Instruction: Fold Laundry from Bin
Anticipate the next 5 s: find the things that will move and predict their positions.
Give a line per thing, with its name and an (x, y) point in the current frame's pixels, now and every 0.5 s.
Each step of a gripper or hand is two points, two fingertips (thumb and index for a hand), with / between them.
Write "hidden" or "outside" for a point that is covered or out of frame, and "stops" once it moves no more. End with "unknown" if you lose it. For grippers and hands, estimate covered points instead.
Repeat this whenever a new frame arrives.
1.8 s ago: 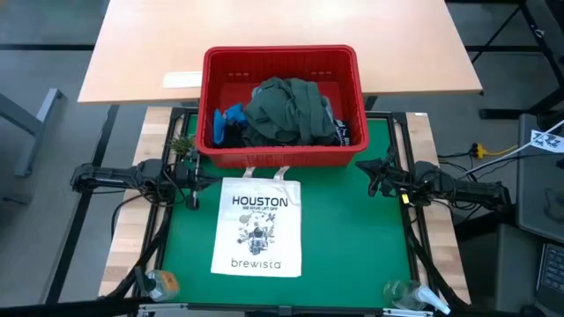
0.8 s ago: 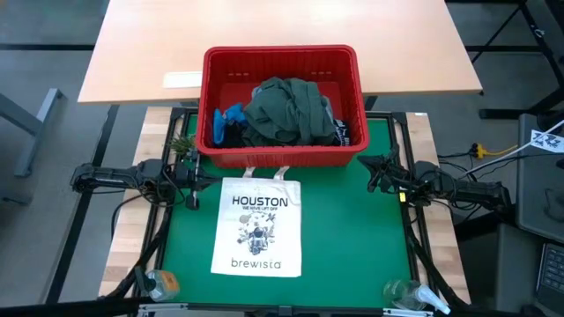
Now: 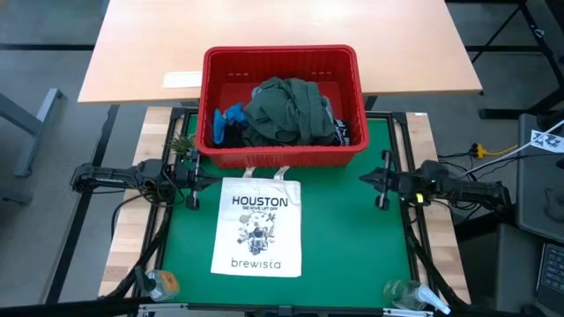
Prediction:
dark green button-up shirt: (287, 112) (287, 112) (287, 112) (287, 112) (287, 112) (287, 112) (287, 110) (291, 107) (298, 103) (309, 95) (310, 91)
robot's left gripper: (223, 180)/(223, 180) (223, 180)/(223, 180) (222, 179)/(222, 179) (222, 179)/(222, 179) (222, 179)/(222, 179) (222, 176)/(222, 176) (212, 160)/(212, 166) (208, 149)/(209, 156) (227, 146)/(228, 154) (266, 130)/(269, 138) (281, 133)/(285, 139)
robot's right gripper: (361, 178)/(361, 177) (370, 155)/(376, 142) (344, 129)/(353, 115) (323, 133)/(327, 121) (316, 133)/(319, 122) (311, 119)/(311, 117) (315, 85)/(315, 85) (324, 78)/(324, 78) (336, 58)/(336, 58) (346, 30)/(346, 29) (345, 22)/(346, 21)

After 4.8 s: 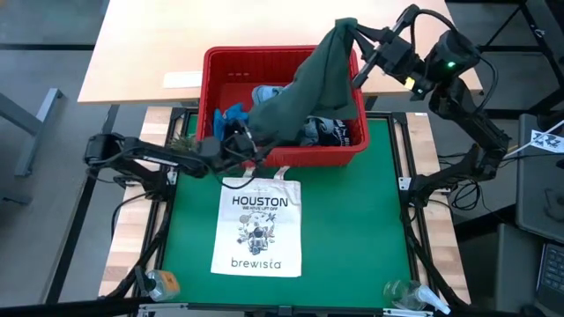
dark green button-up shirt: (310, 92) (310, 91) (310, 91) (309, 92) (309, 93) (304, 95) (292, 98) (285, 116) (286, 140) (283, 126) (280, 127)
human hand: outside outside outside outside outside outside outside (36, 160)/(39, 170) (30, 73)/(36, 82) outside outside
robot's left gripper: (280, 133)/(283, 140) (281, 133)/(285, 139) (278, 125)/(285, 136) (282, 129)/(283, 130) (269, 115)/(269, 115) (227, 89)/(227, 89) (209, 75)/(210, 75) (205, 91)/(205, 91) (211, 104)/(211, 104) (230, 98)/(230, 98) (231, 90)/(231, 90)
robot's right gripper: (348, 21)/(349, 21) (345, 22)/(345, 22) (345, 22)/(345, 22) (345, 22)/(345, 22) (356, 16)/(356, 15) (365, 19)/(365, 19) (365, 26)/(365, 26) (377, 58)/(378, 57) (379, 82)/(379, 82) (369, 78)/(369, 77) (362, 82)/(362, 81)

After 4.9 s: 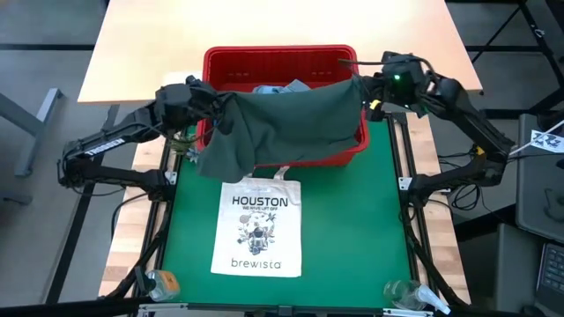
dark green button-up shirt: (280, 127) (278, 126) (274, 126) (269, 127) (269, 127) (269, 127) (268, 126) (269, 126) (278, 130) (282, 130) (284, 131)
robot's left gripper: (233, 91)/(233, 91) (230, 92)/(230, 92) (230, 92)/(230, 92) (230, 92)/(230, 92) (230, 93)/(230, 93) (229, 94)/(229, 94) (229, 94)/(229, 94) (230, 89)/(231, 90) (237, 79)/(242, 85) (266, 146)/(266, 154) (278, 186)/(278, 194)
robot's right gripper: (364, 81)/(364, 80) (359, 84)/(359, 83) (359, 89)/(362, 78) (353, 110)/(353, 98) (331, 133)/(328, 123) (323, 144)/(319, 135) (318, 136)/(318, 135) (321, 120)/(321, 120) (320, 90)/(320, 90) (323, 80)/(323, 79) (323, 80)/(323, 80)

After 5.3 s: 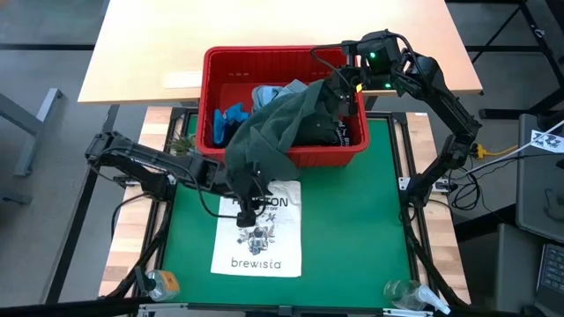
dark green button-up shirt: (284, 131) (284, 131) (284, 131) (284, 131) (283, 131) (280, 130) (276, 130) (270, 124) (261, 113) (263, 115) (266, 119)
robot's left gripper: (272, 196)/(272, 204) (270, 188)/(271, 198) (271, 181)/(273, 196) (262, 170)/(263, 182) (262, 177)/(262, 178) (238, 150)/(238, 150) (197, 114)/(197, 114) (162, 91)/(162, 91) (148, 87)/(148, 87) (159, 97)/(162, 100) (164, 106)/(169, 110)
robot's right gripper: (323, 80)/(323, 80) (323, 80)/(323, 80) (324, 81)/(324, 81) (324, 81)/(324, 81) (324, 80)/(324, 80) (339, 67)/(339, 66) (350, 61)/(350, 61) (354, 57)/(354, 57) (376, 41)/(376, 41) (371, 44)/(371, 44) (368, 46)/(368, 46)

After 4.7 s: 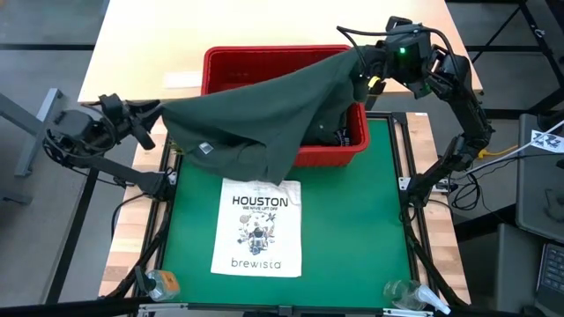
dark green button-up shirt: (265, 117) (269, 121) (278, 126) stops
robot's left gripper: (163, 102)/(167, 107) (173, 122)/(175, 127) (199, 144)/(201, 148) (247, 160)/(250, 166) (265, 149)/(269, 154) (267, 139)/(271, 144) (271, 140)/(274, 145) (274, 146)/(276, 150) (274, 148)/(275, 152) (274, 147)/(274, 147) (269, 135)/(269, 135)

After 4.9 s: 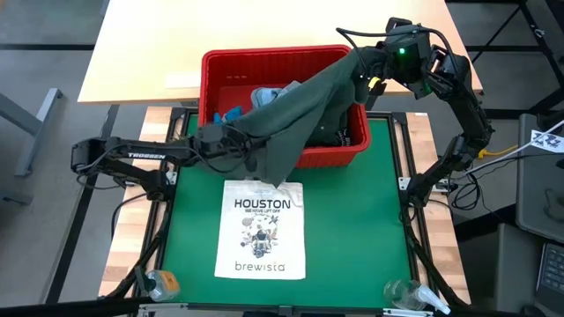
dark green button-up shirt: (282, 128) (282, 127) (283, 129) (284, 131) (284, 131) (284, 131) (284, 131) (284, 130) (281, 119) (274, 95) (272, 78)
robot's left gripper: (270, 136)/(270, 136) (259, 124)/(259, 124) (248, 142)/(248, 142) (265, 140)/(267, 146) (269, 134)/(272, 142) (268, 141)/(271, 148) (268, 145)/(270, 150) (269, 143)/(269, 143) (248, 110)/(248, 110) (192, 29)/(192, 29) outside
robot's right gripper: (368, 47)/(368, 47) (368, 47)/(368, 47) (359, 60)/(359, 59) (358, 60)/(358, 60) (358, 60)/(358, 60) (358, 60)/(358, 60) (358, 60)/(358, 60) (358, 60)/(358, 60) (360, 47)/(360, 46) (363, 13)/(363, 13) outside

